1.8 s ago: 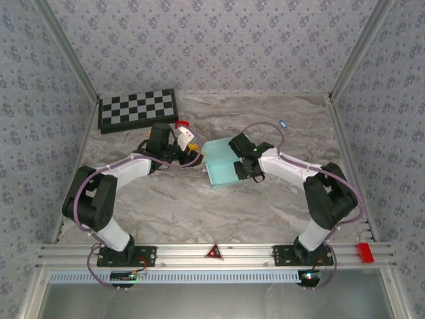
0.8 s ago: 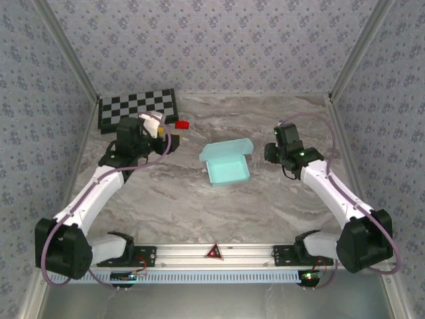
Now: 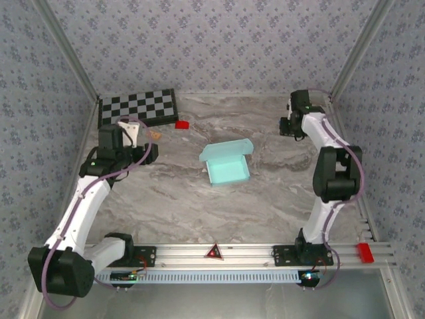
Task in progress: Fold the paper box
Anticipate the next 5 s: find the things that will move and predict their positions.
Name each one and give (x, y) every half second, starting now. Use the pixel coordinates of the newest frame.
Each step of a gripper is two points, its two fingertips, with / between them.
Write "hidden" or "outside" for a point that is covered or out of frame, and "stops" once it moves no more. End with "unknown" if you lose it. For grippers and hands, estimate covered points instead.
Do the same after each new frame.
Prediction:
key with blue tag: hidden hidden hidden hidden (284, 126) (284, 126) hidden hidden hidden (280, 152) hidden
robot's right gripper: (285, 132)/(292, 133) (286, 125)/(291, 125) (283, 128)/(288, 128) (283, 130)/(287, 129) (283, 128)/(287, 128) (285, 128)/(286, 128) (284, 138)/(284, 138) (282, 139)/(282, 139) (283, 138)/(283, 138) (279, 155)/(280, 155) (256, 175)/(256, 175)

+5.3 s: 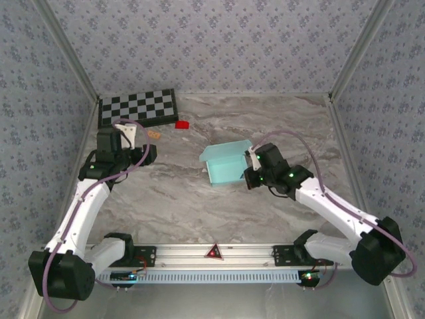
key with blue tag: (244, 177) hidden hidden hidden (232, 175) (232, 175) (232, 175) (231, 175) stops
robot's left gripper: (134, 148)/(152, 149) (134, 148)/(152, 149) (134, 148)/(152, 149) (134, 149)/(153, 150) (153, 153)/(170, 155) (179, 156)/(193, 161) (195, 153)/(207, 160) (201, 150)/(207, 155) (205, 145)/(210, 150) (201, 141)/(210, 150) (197, 144)/(208, 151)
robot's right gripper: (247, 174)/(247, 174) (243, 172)/(243, 172) (236, 169)/(236, 169) (225, 171)/(231, 169) (235, 156)/(242, 153) (256, 154)/(266, 152) (253, 156)/(263, 153) (247, 153)/(255, 148) (244, 155)/(251, 151) (247, 154)/(255, 149) (244, 152)/(251, 147)

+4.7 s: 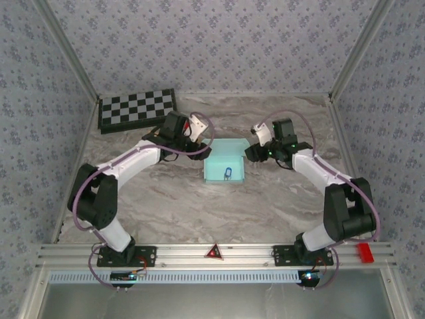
robot's left gripper: (199, 142)/(209, 150) (196, 145)/(206, 152) (196, 148)/(203, 153) (196, 150)/(201, 153) (197, 149)/(202, 151) (200, 148)/(205, 151) (201, 146)/(203, 147) (200, 146)/(203, 147) (197, 146)/(205, 150) (200, 144)/(207, 148) (203, 146)/(205, 148)
robot's right gripper: (247, 152)/(255, 147) (243, 153)/(250, 148) (244, 152)/(248, 149) (244, 152)/(248, 150) (243, 152)/(246, 151) (243, 151)/(245, 150) (244, 149)/(246, 147) (242, 147)/(248, 144) (247, 151)/(254, 147) (248, 151)/(252, 149) (250, 150)/(250, 150)

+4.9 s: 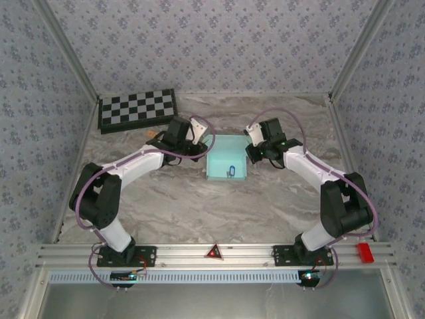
mint green paper box: (226, 158) (226, 154) (226, 150) (226, 148) stops
key with blue tag: (231, 171) (232, 168) (231, 163) (231, 160) (231, 158) stops
robot's left gripper: (203, 147)/(205, 148) (205, 145)/(206, 146) (205, 139)/(206, 140) (205, 138)/(206, 139) (204, 139)/(206, 139) (204, 138)/(206, 139) (205, 137)/(207, 137) (206, 137)/(208, 137) stops
robot's right gripper: (249, 150)/(251, 150) (249, 148)/(249, 148) (248, 142)/(249, 142) (247, 139)/(248, 138) (245, 138)/(247, 137) (245, 138)/(247, 137) (245, 136)/(246, 136) (246, 137)/(247, 137) (245, 138)/(246, 138) stops

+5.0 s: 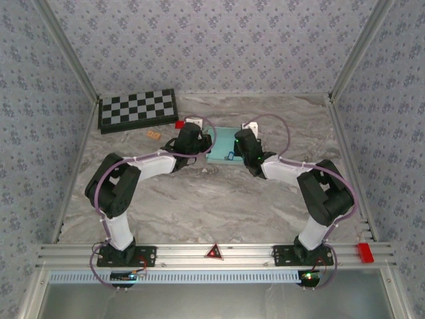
robot's left gripper: (208, 138)/(209, 138) (207, 141)/(208, 141) (207, 143)/(207, 143) (207, 143)/(207, 143) (206, 146)/(207, 146) (206, 149)/(207, 149) (204, 154)/(206, 154) (199, 157)/(204, 157) (187, 156)/(195, 156) (172, 147)/(181, 146) (182, 128)/(190, 127)
robot's right gripper: (245, 140)/(246, 140) (244, 142)/(246, 142) (244, 143)/(245, 143) (244, 144)/(245, 144) (243, 147)/(245, 147) (243, 151)/(245, 151) (243, 154)/(247, 154) (244, 157)/(252, 158) (245, 159)/(255, 159) (259, 165)/(269, 165) (272, 158)/(283, 159)

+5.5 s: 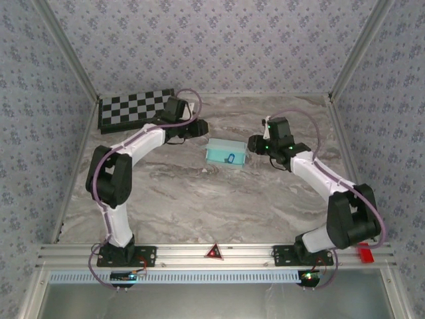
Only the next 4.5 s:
robot's left gripper: (201, 131)/(207, 129) (205, 138)/(210, 136) (206, 143)/(212, 142) (205, 150)/(211, 148) (206, 154)/(211, 152) (206, 158)/(210, 157) (204, 166)/(210, 164) (197, 153)/(207, 152) (198, 142)/(211, 145) (203, 150)/(214, 152)
robot's right gripper: (252, 142)/(260, 143) (243, 146)/(251, 148) (242, 150)/(249, 152) (242, 152)/(248, 153) (241, 152)/(246, 153) (239, 150)/(244, 150) (233, 148)/(240, 147) (242, 138)/(251, 138) (255, 162)/(264, 163) (260, 171)/(269, 172)

